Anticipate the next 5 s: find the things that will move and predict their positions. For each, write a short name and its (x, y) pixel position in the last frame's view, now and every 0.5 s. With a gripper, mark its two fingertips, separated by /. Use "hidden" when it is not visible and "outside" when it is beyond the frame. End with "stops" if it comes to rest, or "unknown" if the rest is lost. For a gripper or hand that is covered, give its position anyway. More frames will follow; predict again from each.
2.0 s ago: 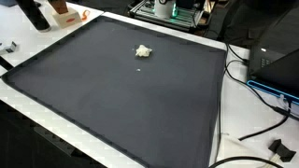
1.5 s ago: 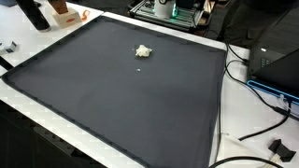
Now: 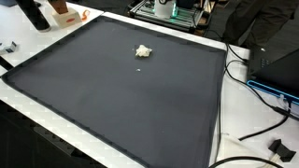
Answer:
thin wooden stick: hidden hidden hidden hidden (179, 8) (164, 23) (152, 34) (146, 39) (142, 44) (141, 48) (139, 50)
gripper: outside outside outside outside (175, 1)/outside (156, 19)/(159, 18) (148, 29)/(151, 28) (142, 36)/(144, 35) (138, 41)/(140, 40) (138, 45)/(139, 44) (136, 46)/(137, 46)

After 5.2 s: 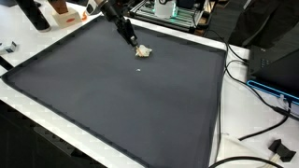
thin wooden stick: (138, 50) (137, 49) (138, 47) (139, 41) (141, 34) (141, 28) (142, 22) (143, 21) (132, 24) (125, 27) (126, 30)
gripper: (136, 46)/(136, 46) (135, 46)/(135, 45) (135, 43)/(136, 43) (137, 37)/(137, 37) (137, 29)/(138, 30) (139, 21)/(140, 22) (140, 15)/(141, 16) (142, 13)/(143, 15) (132, 17)/(133, 19) (126, 22)/(127, 25) (128, 26)/(129, 28)

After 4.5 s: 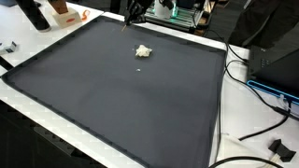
thin wooden stick: (125, 27) (126, 30) (126, 32) (125, 34) (125, 36) (124, 39) (125, 41) (130, 37) (137, 31) (143, 24) (146, 20)
gripper: (126, 23)/(127, 25) (128, 26)/(129, 29) (128, 30)/(129, 32) (127, 33)/(128, 35) (125, 34)/(126, 36) (125, 37)/(126, 39) (125, 38)/(126, 41) (128, 34)/(129, 36) (135, 26)/(137, 28) (142, 17)/(144, 18) (145, 11)/(148, 12)

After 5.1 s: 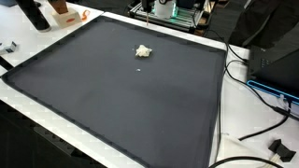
thin wooden stick: (147, 19) (146, 25) (146, 32) (145, 38) (145, 42) (145, 45) stops
gripper: (146, 11)/(148, 12) (146, 13)/(148, 14) (145, 24)/(147, 25) (143, 33)/(145, 34) (143, 37)/(145, 38) (143, 40)/(145, 41) (142, 43)/(145, 44) (142, 45)/(145, 46) (142, 46)/(144, 47) (143, 46)/(145, 46) (142, 43)/(144, 44)

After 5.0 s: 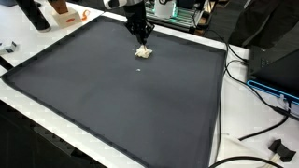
thin wooden stick: (145, 47) (144, 41) (144, 34) (144, 27) (146, 22) (145, 20) (139, 22) (134, 23) (131, 25) (129, 28) (128, 32)
gripper: (142, 43)/(144, 44) (141, 36)/(143, 37) (141, 28)/(144, 29) (142, 20)/(144, 21) (144, 13)/(146, 14) (143, 13)/(145, 14) (137, 14)/(139, 16) (133, 16)/(134, 19) (131, 20)/(132, 22) (128, 24)/(129, 27) (128, 28)/(129, 31)

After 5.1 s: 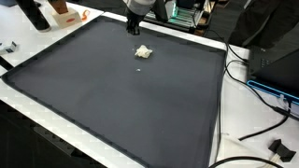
thin wooden stick: (128, 33) hidden hidden hidden hidden hidden hidden (136, 29) (143, 24) (148, 20) (149, 19)
gripper: (128, 29)/(129, 32) (128, 32)/(129, 34) (128, 34)/(129, 36) (128, 34)/(129, 36) (128, 34)/(129, 36) (127, 31)/(128, 34) (127, 28)/(129, 30) (135, 24)/(138, 25) (142, 17)/(145, 17) (146, 12)/(149, 13) (146, 12)/(149, 13)

